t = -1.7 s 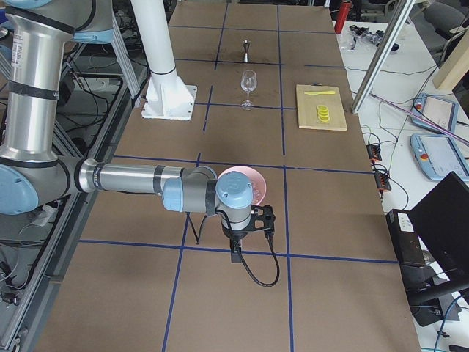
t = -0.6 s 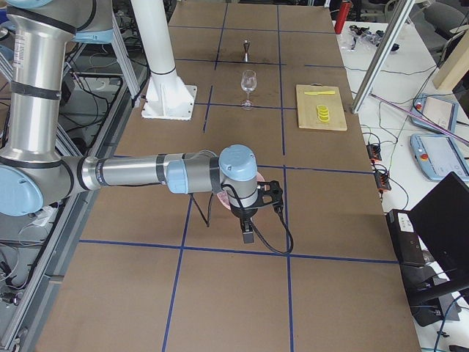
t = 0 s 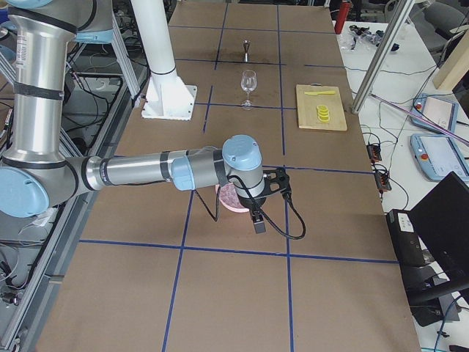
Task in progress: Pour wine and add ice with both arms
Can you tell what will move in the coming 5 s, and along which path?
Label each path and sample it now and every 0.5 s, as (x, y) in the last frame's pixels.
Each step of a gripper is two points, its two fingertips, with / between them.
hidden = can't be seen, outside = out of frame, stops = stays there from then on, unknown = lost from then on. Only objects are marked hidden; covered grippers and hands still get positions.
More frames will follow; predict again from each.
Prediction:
robot's left gripper: outside outside outside/(267, 4) (267, 18)/(262, 24) (257, 29)/(253, 36) (252, 36)/(248, 44) (250, 39)/(247, 47) (249, 42)/(247, 51) (249, 47)/(246, 55) (249, 51)/(247, 57) (248, 53)/(248, 57)

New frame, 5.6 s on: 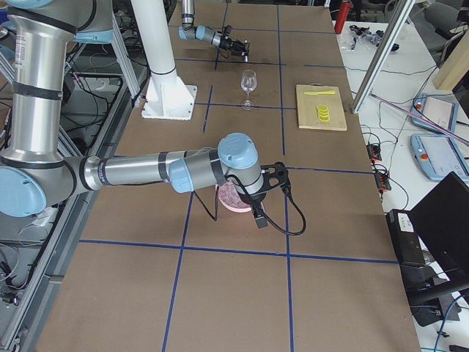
steel jigger: (246, 51) (246, 49) (247, 46) (250, 42) (253, 44) (255, 50) (258, 55) (256, 57) stops
robot's left gripper: (248, 53)/(247, 56) (249, 53)/(248, 55) (249, 49)/(248, 50) (252, 43)/(251, 45) (256, 47)/(255, 49) (260, 55)/(259, 57) (261, 60)/(260, 63) stops
robot's right gripper: (256, 199)/(263, 223) (256, 199)/(263, 223) (256, 199)/(263, 223) (256, 199)/(263, 224) (255, 200)/(262, 225) (254, 201)/(261, 226) (254, 202)/(261, 227) (254, 202)/(260, 227) (252, 203)/(258, 229) stops

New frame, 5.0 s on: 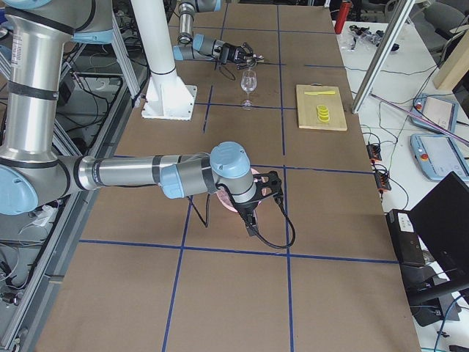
steel jigger: (254, 59) (254, 58) (254, 58) (254, 57) (253, 56) (250, 50) (248, 43) (245, 39) (240, 37) (234, 36) (227, 36)
robot's left gripper: (259, 61)/(258, 65) (260, 59)/(259, 63) (259, 59)/(258, 63) (257, 59)/(257, 63) (256, 57)/(255, 60) (253, 48)/(252, 52) (252, 44)/(251, 48) (250, 40)/(250, 44) (245, 35)/(244, 38) (242, 30)/(240, 33) (228, 39)/(226, 41)

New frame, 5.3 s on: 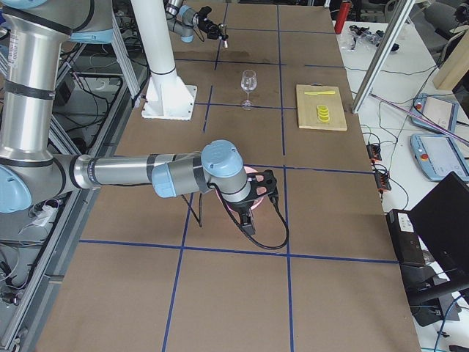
steel jigger: (224, 36) (226, 35) (229, 35) (229, 35) (221, 38) (201, 40) (218, 30) (235, 19) (249, 10) hidden hidden
robot's left gripper: (224, 42)/(223, 43) (226, 40)/(224, 42) (231, 39)/(230, 41) (235, 37)/(234, 40) (225, 42)/(223, 45) (204, 44)/(201, 46) (212, 39)/(210, 42) (232, 28)/(231, 31) (257, 5)/(257, 9) outside (292, 7)/(290, 11)
robot's right gripper: (247, 204)/(252, 230) (247, 204)/(252, 230) (247, 204)/(252, 230) (245, 206)/(250, 232) (243, 208)/(247, 235) (242, 211)/(245, 238) (240, 212)/(243, 239) stops

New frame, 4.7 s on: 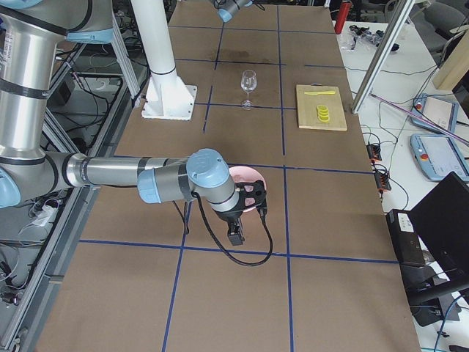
steel jigger: hidden hidden hidden (263, 15) (259, 30) (256, 38) (254, 44) (252, 48) (250, 51) stops
robot's left gripper: outside (288, 19)/(286, 22) (269, 16)/(267, 17) (266, 18)/(265, 19) (261, 35)/(259, 36) (258, 43)/(257, 44) (257, 47)/(255, 49) (254, 54)/(253, 55) (252, 56)/(251, 57) (253, 54)/(249, 58) (254, 45)/(248, 51)

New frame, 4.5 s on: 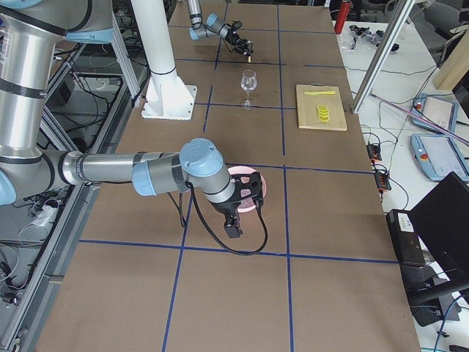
robot's left gripper: (253, 54)/(249, 58) (254, 46)/(248, 52) (256, 37)/(250, 44) (266, 31)/(259, 39) (282, 15)/(275, 23) outside/(282, 6) outside outside/(267, 2) stops
robot's right gripper: (238, 206)/(240, 233) (239, 206)/(240, 233) (239, 206)/(240, 233) (238, 206)/(240, 233) (238, 206)/(240, 233) (238, 206)/(239, 233) (238, 207)/(239, 234) (237, 194)/(239, 220) (237, 173)/(239, 194) (240, 174)/(241, 193) (241, 181)/(241, 196)

